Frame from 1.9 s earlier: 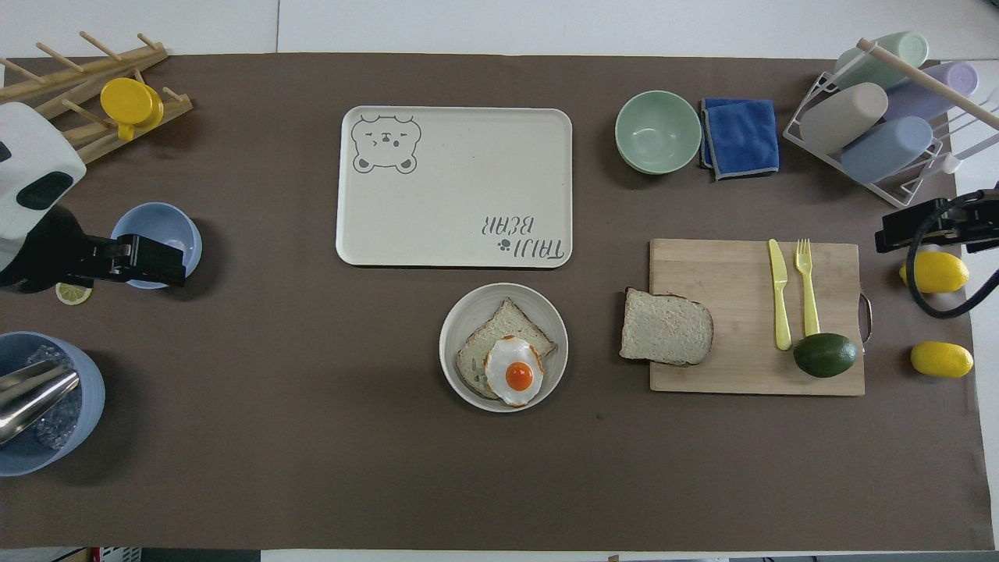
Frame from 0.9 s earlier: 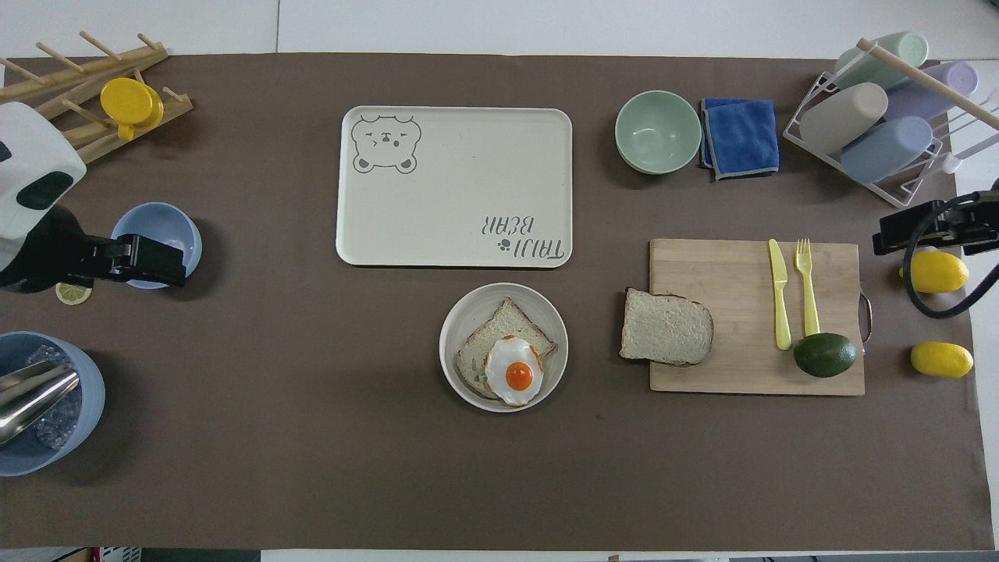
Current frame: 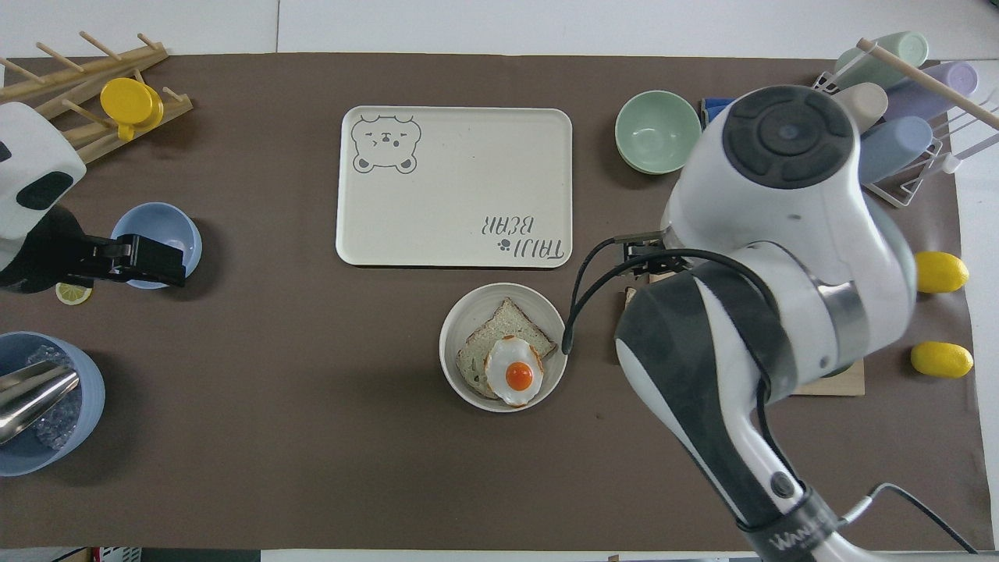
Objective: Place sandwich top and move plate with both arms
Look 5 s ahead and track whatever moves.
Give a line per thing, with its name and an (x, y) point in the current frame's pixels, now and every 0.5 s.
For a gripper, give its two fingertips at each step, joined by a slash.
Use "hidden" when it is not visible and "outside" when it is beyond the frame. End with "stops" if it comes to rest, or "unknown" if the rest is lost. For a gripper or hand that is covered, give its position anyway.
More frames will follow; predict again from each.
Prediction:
robot's right gripper: (686, 268)/(616, 269) (651, 298)/(591, 293) (659, 314)/(608, 312) (659, 317)/(615, 316) (658, 322)/(615, 320) (658, 324)/(617, 322) (659, 325)/(618, 326) (652, 329)/(612, 332) (658, 325)/(619, 330) (658, 327)/(620, 331) (646, 331)/(629, 333)

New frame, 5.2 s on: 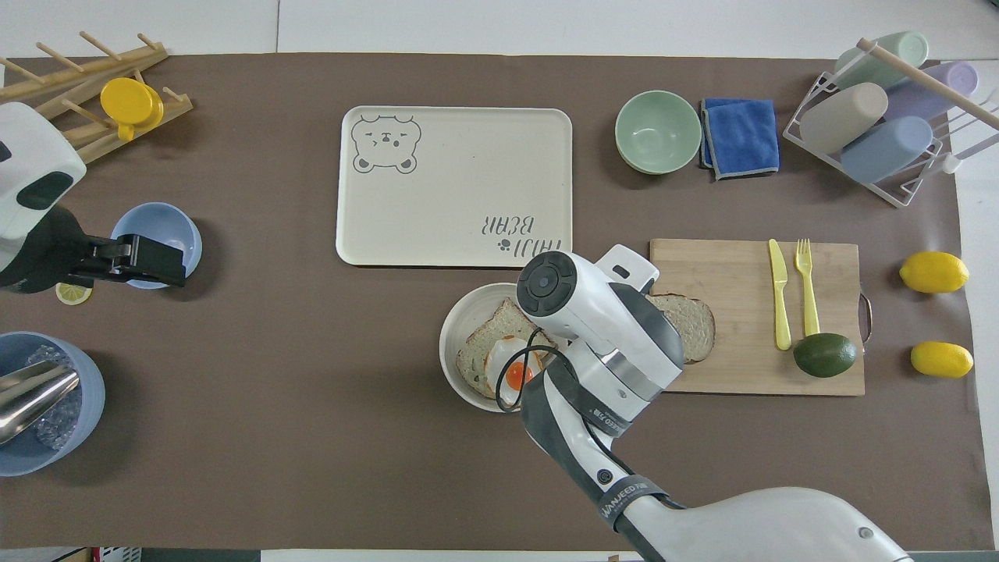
top bread slice: (668, 328) (624, 318) (550, 327) (513, 337) stops
robot's left gripper: (174, 273)/(86, 275) (174, 273)/(86, 275) (174, 273)/(86, 275) (174, 273)/(86, 275) (158, 271)/(70, 276) (159, 271)/(71, 276) (207, 293)/(125, 297) (343, 318)/(273, 319) (426, 330)/(367, 326) (452, 339)/(402, 335) (454, 339)/(414, 338)
robot's right gripper: (642, 332)/(635, 333) (615, 323)/(610, 324) (532, 341)/(527, 343) (490, 348)/(485, 349) (495, 351)/(474, 354) (585, 294)/(529, 300) (807, 272)/(731, 284) (905, 259)/(817, 267) (914, 265)/(825, 273) (930, 272)/(840, 276) (972, 274)/(883, 283)

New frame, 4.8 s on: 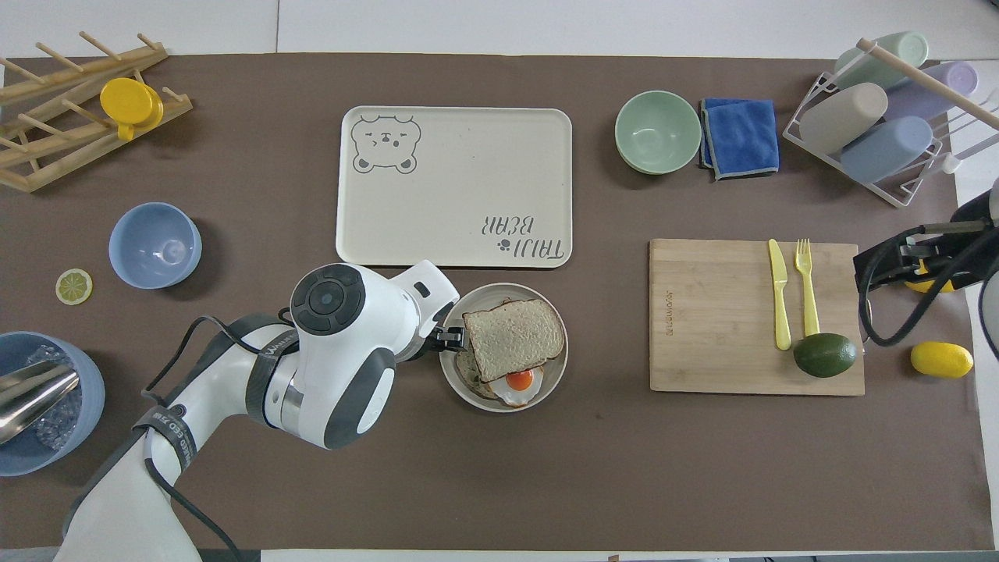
top bread slice: (512, 339) (512, 339) (512, 339) (513, 337) (509, 336) (490, 309) (485, 269) (463, 185) (473, 167) (464, 158) (462, 164)
round white plate: (503, 347) (503, 347) (503, 347) (503, 347) (499, 345) (479, 322) (475, 283) (457, 202) (469, 183) (460, 172) (457, 178)
bread slice with fried egg: (506, 353) (506, 353) (506, 353) (506, 353) (501, 351) (481, 328) (475, 291) (458, 208) (470, 189) (463, 178) (460, 183)
robot's left gripper: (453, 339)/(410, 338) (453, 341)/(420, 341) (450, 343)/(428, 343) (447, 345)/(443, 346) (439, 339)/(436, 339) (420, 322)/(418, 322) (411, 292)/(409, 293) (389, 209)/(387, 210) (406, 189)/(404, 190) (400, 185)/(398, 186) (403, 184)/(387, 190)
robot's right gripper: (956, 277)/(865, 282) (962, 271)/(876, 279) (982, 261)/(894, 263) (980, 260)/(893, 262) stops

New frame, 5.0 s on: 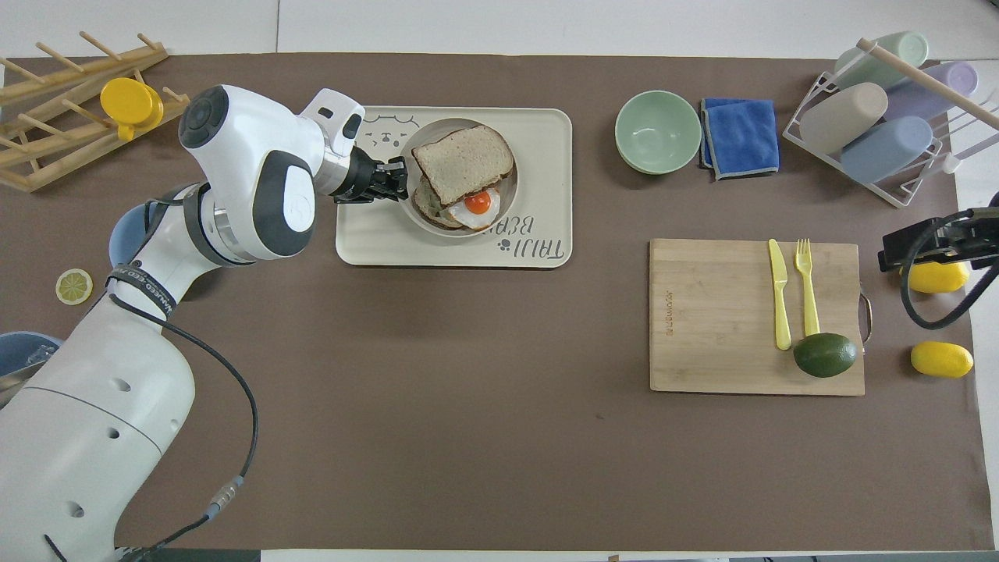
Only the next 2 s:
robot's left gripper: (403, 184)/(387, 190) (329, 154)/(273, 169) (188, 183)/(108, 197) (144, 278)/(54, 288) (171, 267)/(84, 273)

